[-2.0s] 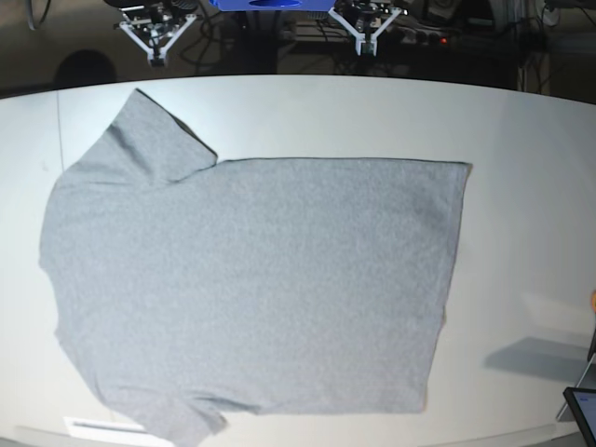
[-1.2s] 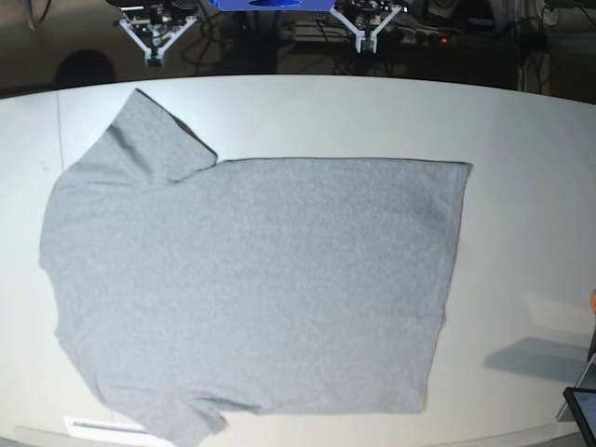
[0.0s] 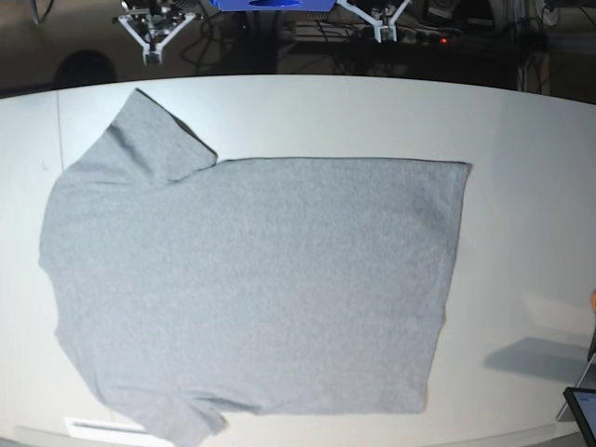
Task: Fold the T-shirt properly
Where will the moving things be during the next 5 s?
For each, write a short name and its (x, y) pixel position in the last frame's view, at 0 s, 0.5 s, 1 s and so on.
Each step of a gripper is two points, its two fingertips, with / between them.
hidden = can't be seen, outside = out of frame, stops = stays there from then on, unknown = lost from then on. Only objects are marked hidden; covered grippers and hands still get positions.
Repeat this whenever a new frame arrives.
robot's left gripper: (368, 16)/(367, 16) (397, 11)/(397, 11) (427, 25)/(427, 26) (457, 63)/(457, 63) (467, 102)/(467, 102) (464, 103)/(464, 103) (464, 104)/(464, 104) stops
robot's right gripper: (163, 31)/(163, 31) (112, 23)/(112, 23) (88, 36)/(88, 35) (67, 72)/(66, 72) (118, 115)/(117, 115) (105, 103)/(87, 103) (107, 93)/(75, 93) (125, 96)/(95, 96) (159, 100)/(129, 102) (159, 109)/(129, 112) (168, 114)/(146, 116)

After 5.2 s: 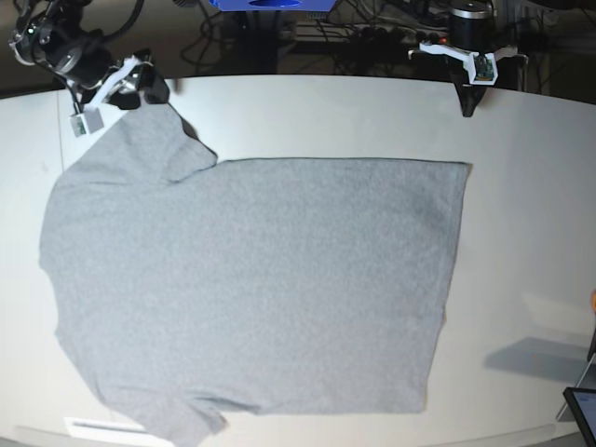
robot's left gripper: (465, 109)/(464, 109) (465, 109)/(464, 109) (464, 109)/(464, 109) (465, 108)/(464, 108) (479, 105)/(479, 105) (486, 114)/(473, 116) (491, 131)/(479, 136) (480, 149)/(469, 154) (484, 153)/(463, 167) (467, 166)/(447, 179) (452, 180)/(433, 193)
robot's right gripper: (161, 101)/(137, 105) (151, 91)/(124, 91) (181, 94)/(154, 97) (178, 112)/(151, 114) (160, 117)/(154, 118) (159, 115)/(157, 115) stops

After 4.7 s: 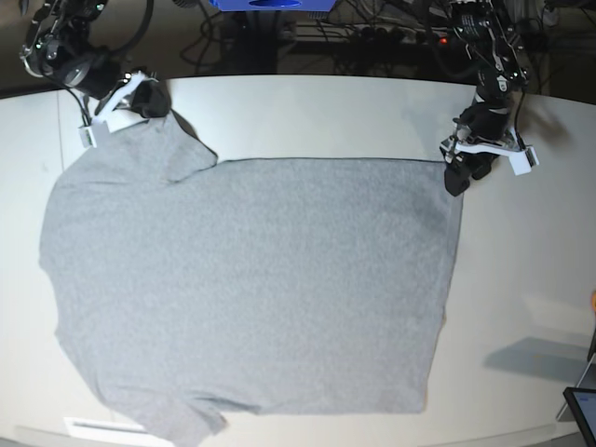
grey T-shirt: (238, 276) (238, 276) (238, 276) (239, 276) (240, 276) (241, 278) (241, 282) (240, 288) (238, 296) (235, 302) (234, 306)
robot's left gripper: (465, 171)/(446, 184) (441, 183)/(421, 195) (429, 180)/(428, 181) (427, 173)/(426, 173) (428, 177)/(428, 178) (425, 183)/(424, 183) (441, 201)/(440, 202) (442, 212)/(441, 212) (444, 224)/(444, 225) (445, 239)/(445, 240) (442, 251)/(441, 252)
robot's right gripper: (160, 112)/(159, 112) (160, 112)/(159, 112) (160, 112)/(159, 112) (148, 124)/(147, 124) (136, 148)/(134, 148) (132, 170)/(130, 170) (122, 195)/(120, 196) (125, 220)/(123, 220) (122, 239)/(120, 239) (109, 256)/(107, 256) (98, 286)/(96, 286)

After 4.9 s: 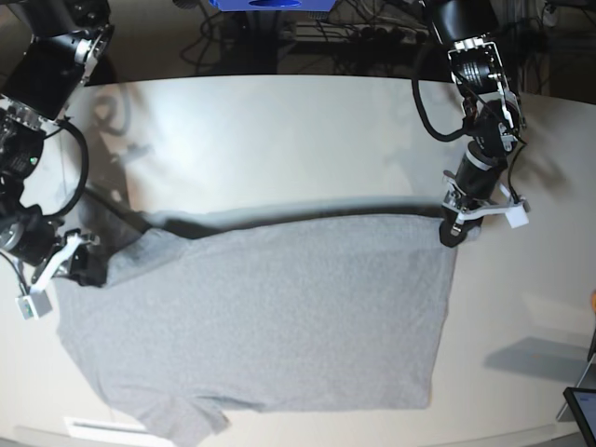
grey T-shirt: (235, 305) (231, 310) (235, 306) (240, 300) (247, 292) (249, 285) (250, 278) (250, 277) (246, 282) (241, 287) (237, 302)
robot's left gripper: (441, 243)/(440, 243) (441, 269)/(441, 270) (431, 262)/(431, 262) (434, 226)/(433, 226) (444, 194)/(444, 194) (448, 186)/(448, 186) (434, 180)/(434, 181) (437, 185)/(437, 186) (431, 197)/(430, 197) (455, 241)/(455, 242) (465, 256)/(465, 257)
robot's right gripper: (99, 277)/(98, 278) (126, 292)/(124, 292) (120, 285)/(119, 286) (101, 253)/(100, 254) (121, 196)/(119, 196) (115, 164)/(113, 164) (109, 155)/(107, 155) (114, 162)/(113, 162) (109, 181)/(108, 181) (115, 214)/(114, 214) (123, 245)/(122, 245)

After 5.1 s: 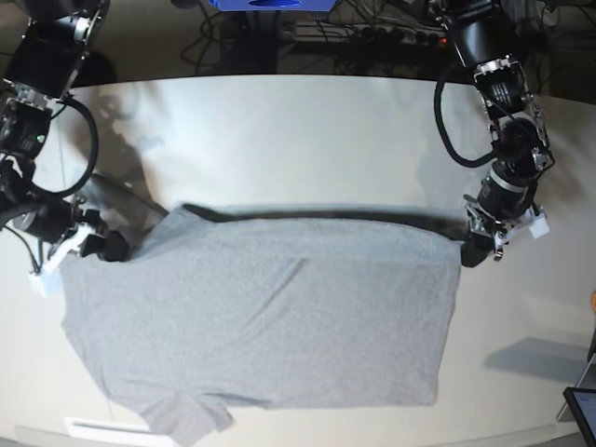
robot's left gripper: (463, 264)/(463, 264) (440, 279)/(440, 279) (432, 291)/(432, 291) (433, 301)/(433, 302) (429, 303)/(430, 307) (456, 300)/(446, 318) (479, 253)/(478, 254) (478, 253)/(477, 253) (451, 248)/(450, 248) (435, 262)/(435, 262) (445, 255)/(445, 255)
robot's right gripper: (123, 253)/(122, 253) (102, 271)/(101, 271) (115, 277)/(114, 277) (105, 281)/(103, 281) (100, 293)/(94, 288) (92, 291)/(77, 288) (80, 237)/(78, 238) (90, 228)/(90, 228) (91, 228)/(91, 228) (92, 221)/(92, 221) (92, 220)/(92, 221)

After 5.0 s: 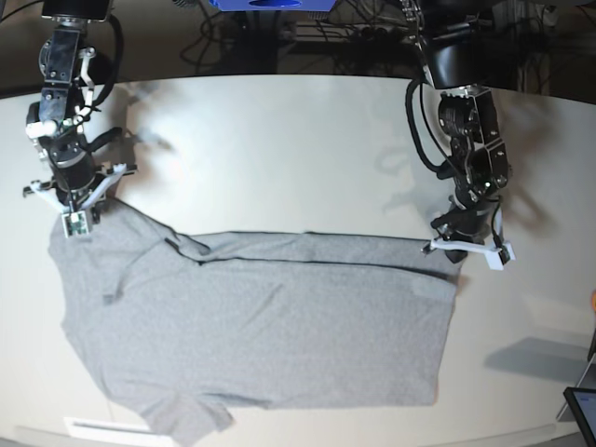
robot's left gripper: (445, 255)/(445, 255) (441, 271)/(441, 271) (428, 279)/(428, 279) (410, 297)/(409, 298) (405, 308)/(405, 308) (439, 292)/(439, 292) (447, 286)/(434, 292) (462, 270)/(449, 276) (463, 266)/(451, 272) (469, 263)/(456, 268) (473, 262)/(460, 268)
robot's right gripper: (92, 220)/(92, 221) (93, 215)/(93, 215) (93, 215)/(92, 215) (93, 215)/(93, 215) (93, 215)/(93, 215) (95, 221)/(94, 221) (150, 230)/(143, 233) (139, 232)/(133, 234) (183, 227)/(168, 226) (183, 243)/(168, 240) (172, 233)/(158, 229)

